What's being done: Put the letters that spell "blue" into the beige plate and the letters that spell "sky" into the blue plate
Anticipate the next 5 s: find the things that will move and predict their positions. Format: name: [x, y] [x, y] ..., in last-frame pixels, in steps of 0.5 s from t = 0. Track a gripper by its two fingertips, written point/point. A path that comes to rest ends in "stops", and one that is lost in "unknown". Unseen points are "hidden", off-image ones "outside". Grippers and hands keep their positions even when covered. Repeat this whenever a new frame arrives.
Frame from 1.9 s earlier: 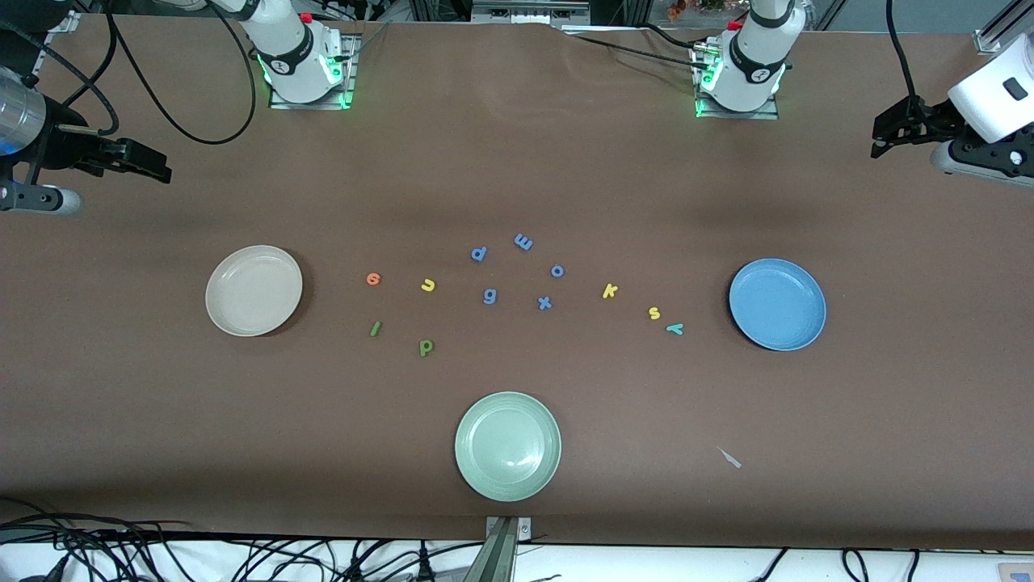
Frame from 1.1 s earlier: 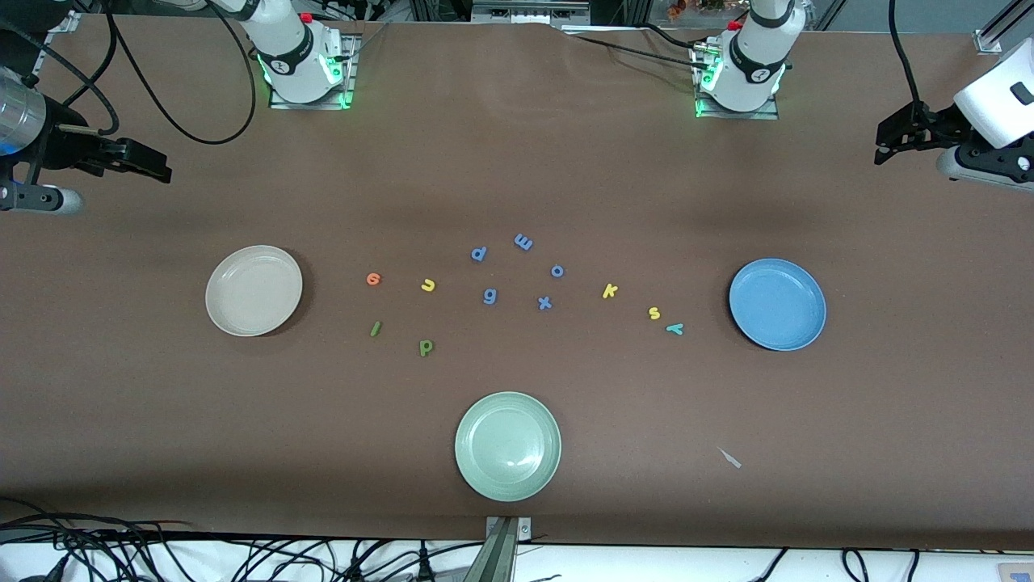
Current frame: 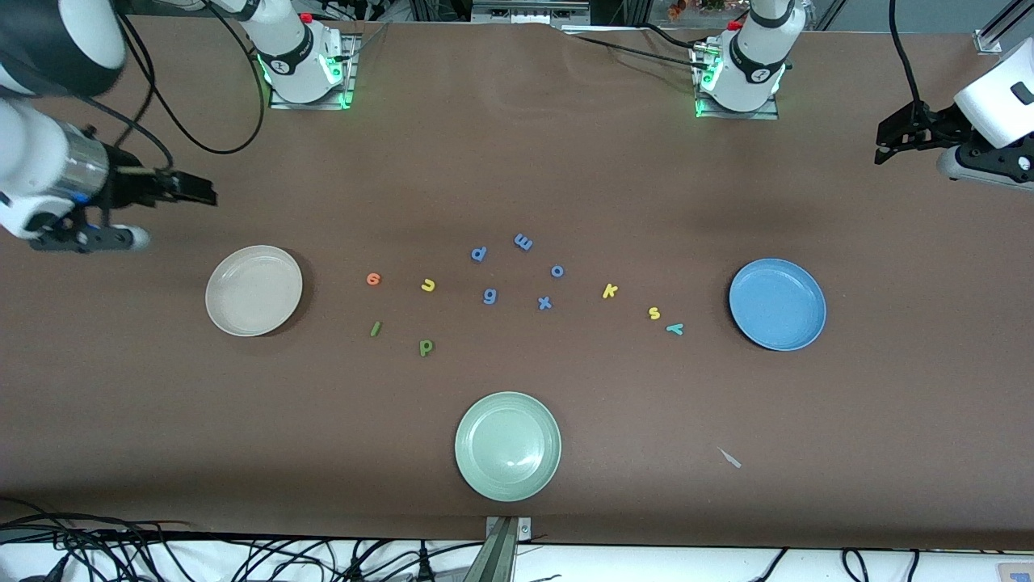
robot's left gripper: [879, 157]/[948, 172] [880, 157]/[948, 172] [865, 176]/[930, 191] [805, 218]/[863, 237] [728, 264]/[776, 285] [694, 283]/[736, 304] [672, 321]/[711, 340] [658, 324]/[693, 342] [659, 320]/[694, 337] [661, 320]/[691, 334] [666, 323]/[682, 331]
robot's right gripper: [154, 200]/[210, 199] [257, 284]/[306, 283] [326, 295]/[370, 298] [340, 283]/[381, 286] [347, 281]/[386, 284] [359, 284]/[382, 286] [366, 285]/[378, 286] [325, 284]/[337, 284] [244, 275]/[256, 274] [254, 279]/[289, 277] [335, 286]/[376, 291]

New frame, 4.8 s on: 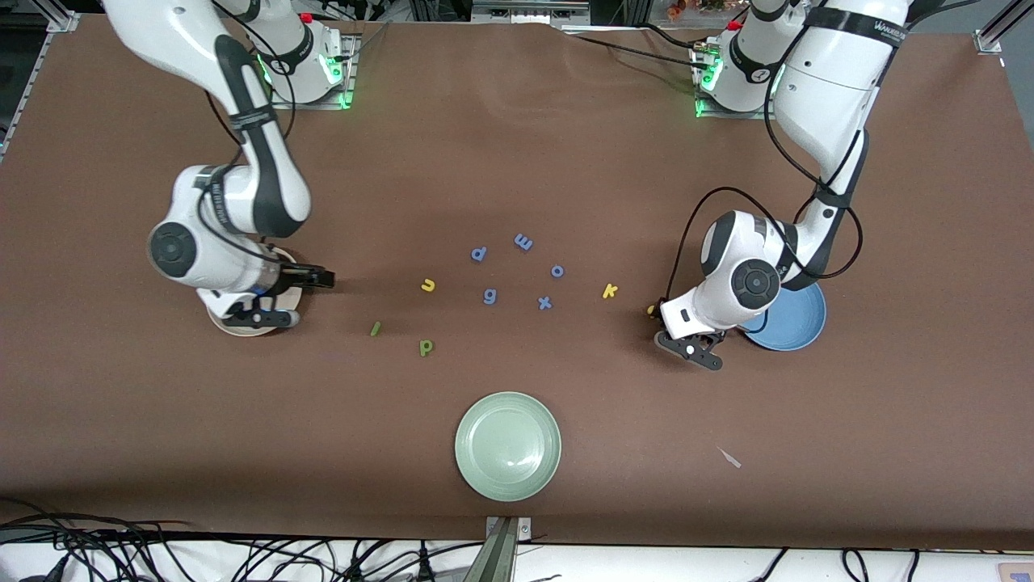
teal letter y: hidden hidden [654, 380] [654, 380] hidden hidden hidden hidden hidden hidden [772, 293]
robot's left gripper: [663, 321]/[687, 333] [668, 324]/[681, 331] [660, 332]/[689, 347] [639, 344]/[668, 361] [635, 362]/[664, 378] [644, 368]/[662, 378] [647, 370]/[660, 378] [648, 374]/[658, 380] [658, 375]/[669, 382] [717, 331]/[727, 338] [772, 291]/[783, 299]
robot's right gripper: [289, 284]/[330, 285] [370, 288]/[410, 297] [402, 288]/[440, 300] [410, 285]/[446, 295] [421, 288]/[436, 292] [416, 288]/[427, 291] [321, 291]/[333, 293] [272, 290]/[284, 292] [261, 288]/[292, 293] [321, 298]/[361, 309] [344, 310]/[381, 326]

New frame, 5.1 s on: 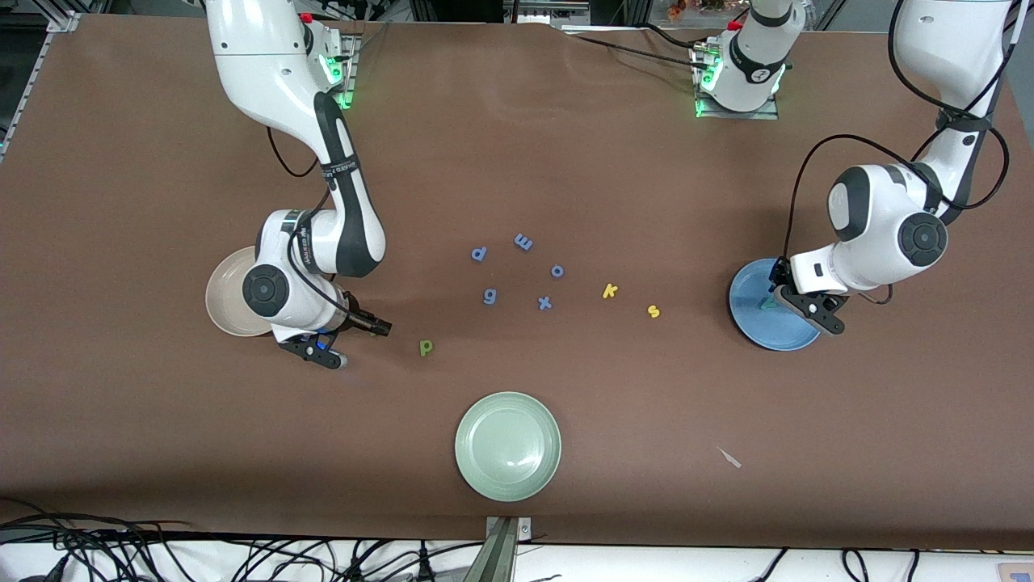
yellow letter s: [653, 310] [653, 310] hidden hidden hidden hidden hidden hidden hidden hidden [771, 323]
robot's left gripper: [772, 288]/[788, 299] [746, 290]/[774, 310] [638, 289]/[666, 306] [637, 297]/[664, 313] [636, 303]/[661, 317] [646, 310]/[659, 318] [652, 315]/[663, 321] [739, 308]/[750, 316] [760, 297]/[779, 313] [668, 288]/[694, 308] [602, 283]/[628, 301]
robot's right gripper: [345, 313]/[382, 328] [358, 321]/[386, 332] [378, 327]/[382, 328] [330, 311]/[333, 312] [274, 292]/[278, 293] [262, 285]/[276, 287] [276, 291]/[320, 297] [336, 294]/[379, 296] [381, 307]/[423, 304] [397, 329]/[439, 323] [404, 344]/[445, 334]

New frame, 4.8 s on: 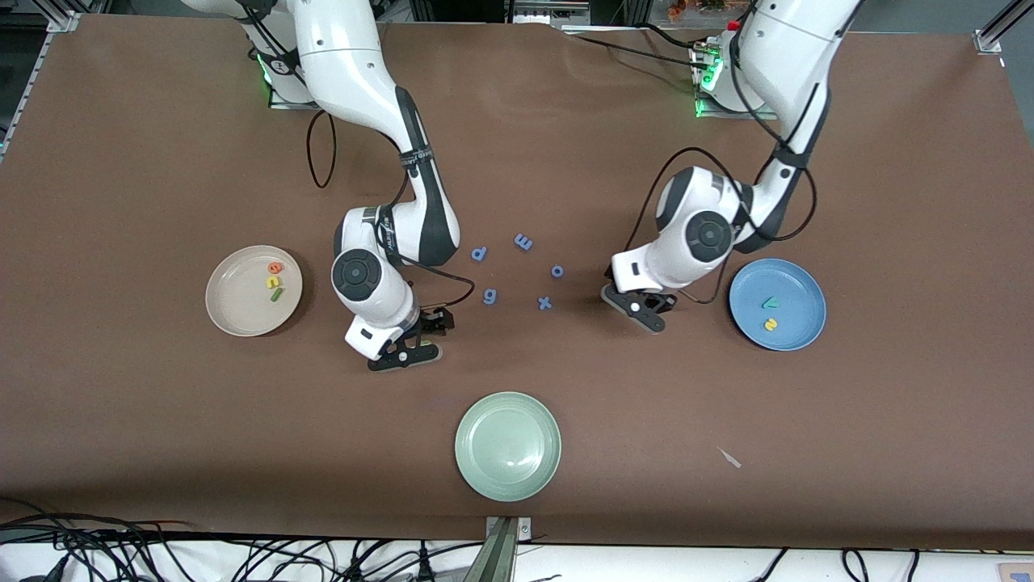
green letter b: hidden [425, 348] [426, 348] [428, 350] [413, 349] hidden hidden hidden hidden [284, 302] [284, 302]
robot's left gripper: [612, 284]/[638, 303] [595, 284]/[620, 302] [599, 288]/[617, 300] [608, 294]/[618, 300] [724, 317]/[734, 324] [766, 303]/[783, 318] [778, 277]/[814, 307] [818, 223]/[869, 257] [865, 141]/[931, 171] [883, 136]/[947, 158] [866, 138]/[930, 161]
robot's right gripper: [399, 341]/[441, 332] [403, 351]/[443, 340] [411, 352]/[443, 343] [423, 351]/[436, 347] [412, 347]/[425, 343] [342, 321]/[356, 317] [264, 298]/[278, 294] [253, 287]/[274, 283] [243, 292]/[287, 284] [234, 279]/[281, 273] [224, 255]/[277, 249]

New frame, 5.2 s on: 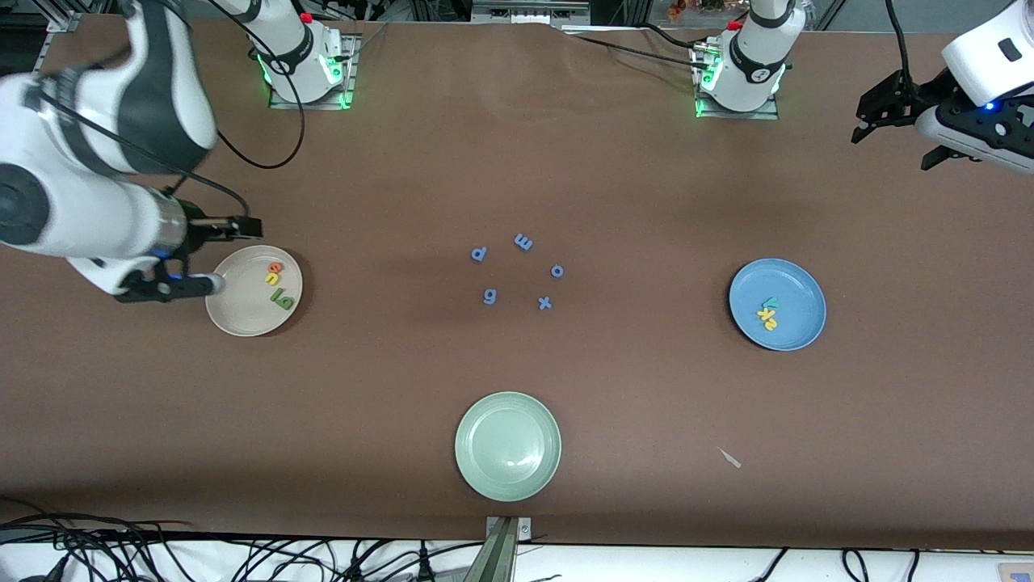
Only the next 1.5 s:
robot's left gripper: [857, 138]/[920, 162] [857, 157]/[921, 176] [857, 169]/[920, 175] [857, 170]/[921, 176]
robot's right gripper: [201, 239]/[256, 235] [112, 175]/[175, 173] [95, 179]/[158, 179] [95, 187]/[158, 188]

